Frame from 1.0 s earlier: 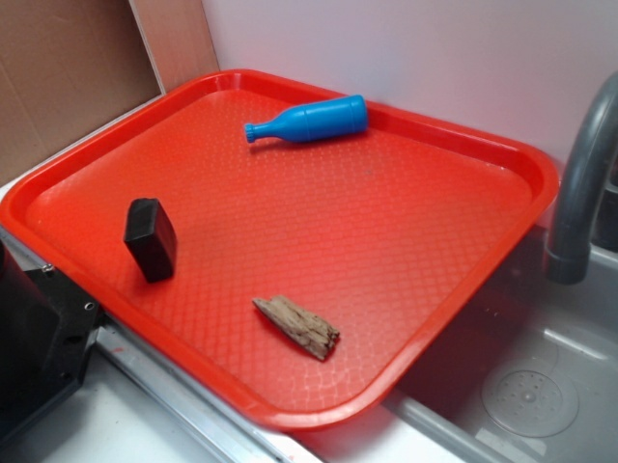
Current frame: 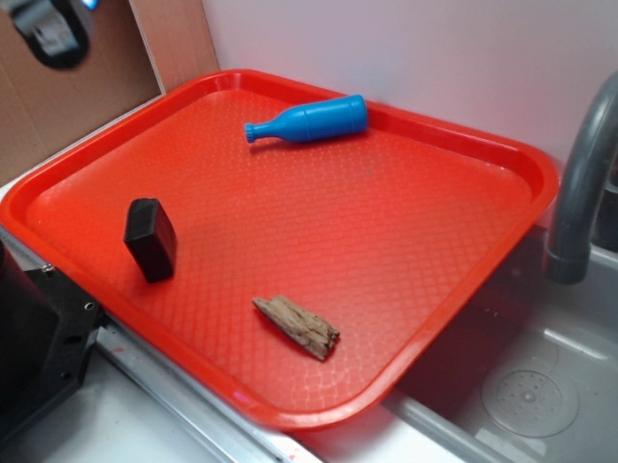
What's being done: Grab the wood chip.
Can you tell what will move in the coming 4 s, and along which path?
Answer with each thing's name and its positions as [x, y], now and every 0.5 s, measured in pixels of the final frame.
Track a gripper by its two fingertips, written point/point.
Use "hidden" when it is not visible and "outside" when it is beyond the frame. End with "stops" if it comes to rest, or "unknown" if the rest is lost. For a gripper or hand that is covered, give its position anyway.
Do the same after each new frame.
brown wood chip: [298, 326] [298, 326] [298, 326] [298, 326] [298, 326] [308, 322] [294, 287] [239, 204] [214, 134]
robot's right gripper: [103, 14]/[100, 51] [236, 103]/[182, 165] [292, 191]/[209, 245] [320, 270]/[241, 326] [332, 304]/[260, 357] [336, 309]/[292, 343] [321, 309]/[286, 340] [250, 185]/[234, 216] [181, 99]/[193, 118]

